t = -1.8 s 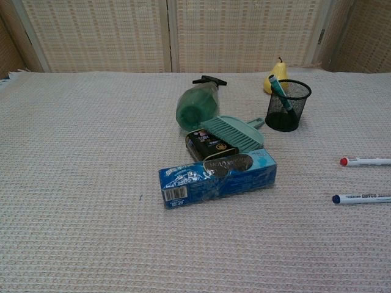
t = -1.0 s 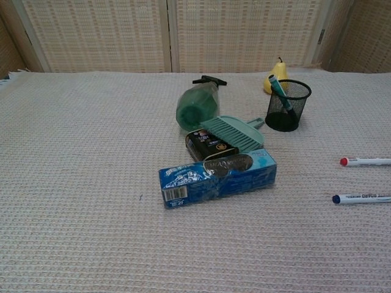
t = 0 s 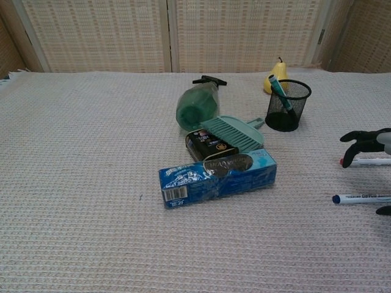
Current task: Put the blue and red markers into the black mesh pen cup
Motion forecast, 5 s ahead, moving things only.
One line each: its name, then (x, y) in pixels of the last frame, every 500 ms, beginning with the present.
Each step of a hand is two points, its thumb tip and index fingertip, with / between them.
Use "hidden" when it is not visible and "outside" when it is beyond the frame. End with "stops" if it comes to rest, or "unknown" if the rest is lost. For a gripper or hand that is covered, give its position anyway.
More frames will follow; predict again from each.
blue-capped white marker: (371, 198) (371, 198) (371, 198) (371, 199) (370, 194) (365, 175) (345, 99) (322, 66) (298, 56) (287, 79) (291, 92)
five-fingered robot hand: (378, 211)/(345, 165) (370, 214)/(348, 181) (355, 209)/(344, 188) (348, 206)/(345, 192) (346, 200)/(348, 187) (340, 178)/(342, 164) (331, 87)/(338, 72) (312, 52)/(319, 41) (291, 40)/(298, 32) (277, 61)/(282, 44) (291, 78)/(288, 52)

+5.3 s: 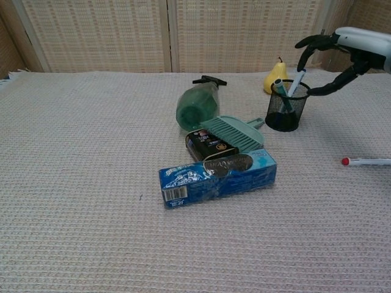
red-capped white marker: (376, 162) (376, 162) (376, 162) (376, 162) (376, 162) (374, 160) (367, 141) (340, 74) (300, 43) (277, 69) (283, 82)
five-fingered robot hand: (309, 92)/(299, 70) (390, 146)/(385, 113) (379, 162)/(371, 146) (367, 166)/(360, 151) (359, 168)/(355, 154) (354, 164)/(354, 153) (348, 141)/(351, 129) (327, 66)/(335, 53) (293, 28)/(301, 19) (269, 55)/(277, 46) (276, 54)/(283, 35)

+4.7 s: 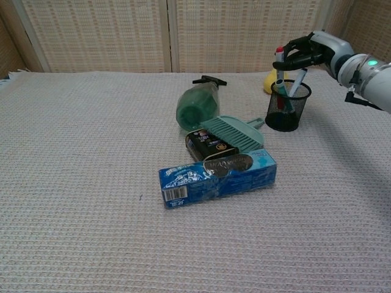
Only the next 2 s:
red-capped white marker: (280, 78) (285, 85) (287, 90) stops
five-fingered robot hand: (274, 65)/(283, 56) (277, 48)/(284, 21) (279, 37)/(284, 0) outside outside

